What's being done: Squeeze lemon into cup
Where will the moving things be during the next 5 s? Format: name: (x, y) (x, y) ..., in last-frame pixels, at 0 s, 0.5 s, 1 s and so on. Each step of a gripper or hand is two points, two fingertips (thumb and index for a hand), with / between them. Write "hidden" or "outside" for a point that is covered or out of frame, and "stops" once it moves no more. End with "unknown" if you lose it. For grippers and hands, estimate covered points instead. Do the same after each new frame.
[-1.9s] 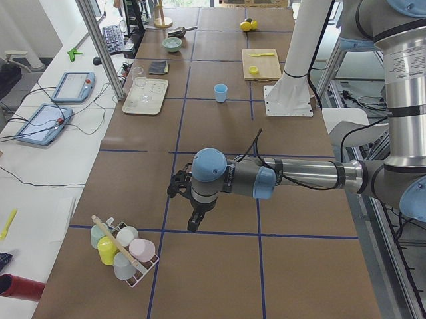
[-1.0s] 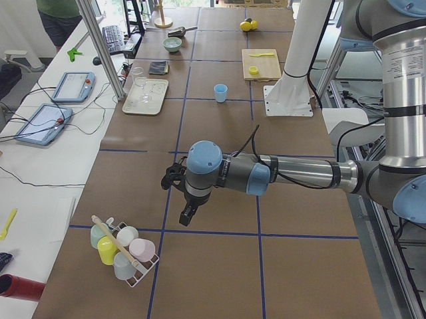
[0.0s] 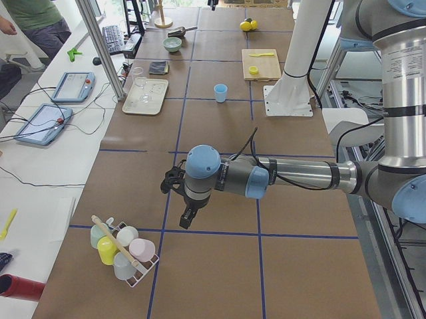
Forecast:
hand on the left: outside outside outside outside outside (90, 23)/(96, 20) (105, 29)/(112, 27) (109, 32)/(116, 30) stops
hand on the right: (15, 29)/(15, 34) (48, 39)/(50, 44) (81, 50)/(86, 54) (97, 54)/(102, 58) stops
robot's left gripper: (187, 224)/(199, 203) (185, 222)/(198, 201) (183, 219)/(196, 199) (180, 218)/(193, 197) stops
robot's right gripper: (213, 13)/(209, 8) (218, 23)/(213, 18) (226, 40)/(223, 35) (239, 60)/(237, 52) (247, 70)/(246, 62) (248, 73)/(246, 64) (251, 74)/(249, 66) (254, 75)/(252, 66) stops

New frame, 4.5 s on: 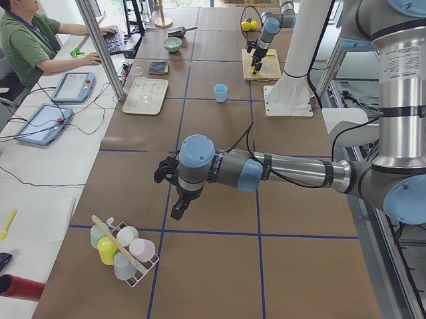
yellow lemon slice: (253, 68) (253, 68) (253, 68) (253, 68) (253, 68) (252, 68) (250, 66) (249, 65) (247, 66) (242, 68) (233, 72)
hand on the left: (109, 34)/(116, 32) (109, 33)/(116, 31) (109, 33)/(116, 31) (108, 32)/(116, 30) (105, 30)/(112, 27) (102, 26)/(107, 24) (79, 16)/(80, 12) (59, 6)/(57, 1) (54, 5)/(50, 1) stops
robot's right gripper: (254, 75)/(252, 68) (254, 75)/(252, 68) (254, 75)/(252, 69) (254, 74)/(252, 69) (254, 74)/(252, 68) (253, 72)/(252, 67) (251, 70)/(250, 65) (250, 69)/(249, 64) (249, 70)/(248, 65) (245, 71)/(245, 66) (237, 74)/(236, 69)

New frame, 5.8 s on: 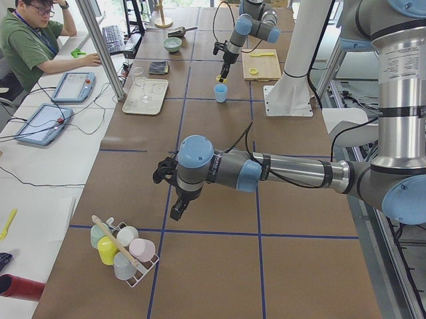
hand on the left: (54, 3)/(48, 1) (54, 3)/(48, 1) (53, 3)/(47, 1) (52, 3)/(46, 1) (49, 8)/(43, 5) (46, 14)/(40, 9) stops
robot's left gripper: (178, 216)/(192, 196) (178, 217)/(192, 196) (178, 217)/(192, 196) (178, 217)/(192, 197) (178, 217)/(192, 197) (174, 212)/(188, 192) (161, 195)/(179, 178) (153, 184)/(173, 170) (170, 183)/(183, 165) (182, 177)/(187, 160) (186, 177)/(187, 168)
robot's right gripper: (221, 83)/(222, 77) (216, 87)/(217, 81) (219, 89)/(220, 83) (221, 90)/(222, 83) (222, 90)/(222, 82) (218, 84)/(217, 74) (204, 62)/(200, 53) (196, 43)/(193, 35) (200, 31)/(197, 24) (205, 23)/(203, 16) (207, 20)/(205, 14)

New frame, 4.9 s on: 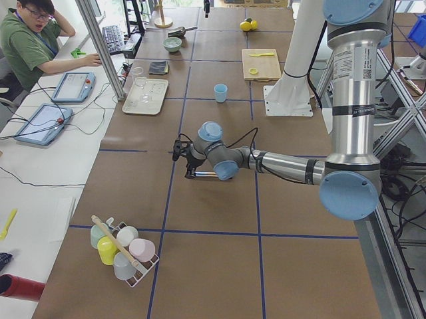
steel muddler with black tip: (210, 175) (210, 175) (210, 175) (210, 175) (210, 175) (209, 173) (202, 148) (199, 118) (201, 87) (203, 64) (208, 65)
robot's left gripper: (187, 177)/(188, 168) (185, 176)/(187, 166) (190, 176)/(192, 167) (194, 179)/(196, 171) (195, 181)/(197, 174) (196, 177)/(197, 172) (190, 151)/(193, 147) (183, 110)/(188, 107) (183, 73)/(188, 71) (198, 47)/(203, 45) (205, 46)/(209, 44)
robot's right gripper: (207, 20)/(205, 14) (207, 19)/(205, 13) (207, 19)/(205, 13) (207, 19)/(206, 13) (207, 19)/(206, 13) (207, 19)/(206, 13) (207, 19)/(206, 13) (207, 20)/(206, 13) (207, 18)/(206, 12) (209, 7)/(207, 1) outside

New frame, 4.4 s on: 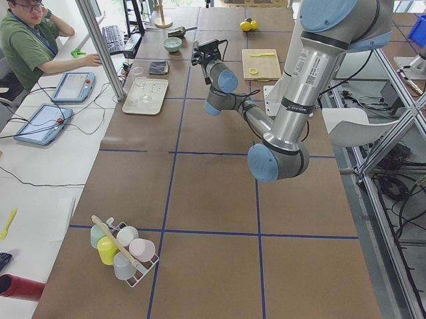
steel muddler with black tip: (202, 63) (207, 65) (211, 67) (215, 69) (217, 72) (217, 75) (216, 76) (209, 72) (201, 69) (198, 92) (199, 119)
hand on the left: (40, 15)/(35, 11) (40, 13)/(35, 8) (41, 11)/(35, 6) (42, 10)/(36, 5) (43, 9)/(37, 4) (43, 9)/(38, 4) (45, 8)/(40, 3) (48, 8)/(43, 2) (51, 7)/(47, 0) (60, 11)/(56, 4) (63, 13)/(58, 5)
robot's left gripper: (195, 51)/(200, 49) (204, 45)/(208, 43) (208, 53)/(212, 51) (210, 59)/(214, 57) (212, 63)/(216, 62) (212, 68)/(216, 67) (213, 64)/(217, 62) (205, 52)/(209, 50) (193, 55)/(197, 53) (185, 85)/(189, 82) (183, 119)/(185, 116)
robot's right gripper: (207, 10)/(206, 4) outside stops

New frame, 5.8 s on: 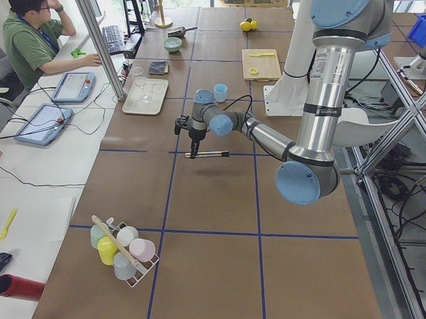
steel muddler with black tip: (207, 154) (206, 161) (206, 167) (205, 172) (205, 172) (205, 172) (205, 172) (205, 172) (205, 172) hidden hidden
robot's left gripper: (192, 159)/(193, 156) (190, 172)/(192, 168) (191, 174)/(192, 170) (187, 174)/(190, 164) (163, 183)/(171, 168) (158, 222)/(167, 201) (184, 236)/(192, 212) (193, 240)/(202, 215) (195, 242)/(203, 218) (193, 240)/(201, 216) (192, 238)/(201, 214)

